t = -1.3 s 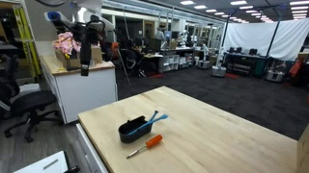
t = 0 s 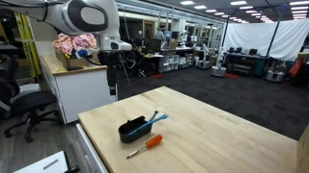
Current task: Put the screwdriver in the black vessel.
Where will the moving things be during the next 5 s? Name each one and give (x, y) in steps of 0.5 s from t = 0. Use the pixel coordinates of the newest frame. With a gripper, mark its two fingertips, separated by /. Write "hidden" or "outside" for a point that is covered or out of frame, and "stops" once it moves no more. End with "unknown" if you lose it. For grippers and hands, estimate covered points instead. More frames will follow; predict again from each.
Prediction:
orange-handled screwdriver: (146, 146) (146, 146) (146, 146) (146, 146) (146, 146) (146, 146) (146, 146) (146, 146) (147, 146) (148, 147) (150, 139)
blue tongs: (149, 123) (149, 123) (149, 123) (149, 123) (149, 123) (149, 123) (149, 124) (150, 124) (152, 128) (154, 130) (148, 123)
gripper: (115, 94)/(114, 88) (130, 110)/(128, 103) (148, 126)/(141, 116) (148, 125)/(140, 116) (142, 132)/(135, 123) (147, 141)/(139, 130) (153, 146)/(143, 135) (156, 148)/(145, 138) (154, 149)/(147, 143) (153, 148)/(149, 144) (156, 140)/(152, 137)

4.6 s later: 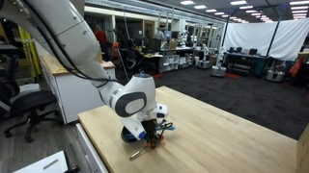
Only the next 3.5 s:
orange-handled screwdriver: (148, 147) (151, 137) (145, 123) (138, 108) (136, 114) (135, 121) stops
blue tongs: (154, 130) (147, 122) (146, 121) stops
gripper: (153, 147)/(150, 144) (156, 138)/(152, 135) (153, 121)/(149, 119) (143, 107)/(139, 106) (140, 114)/(136, 113) (141, 117)/(137, 117) (143, 117)/(133, 117) (144, 116)/(130, 115)

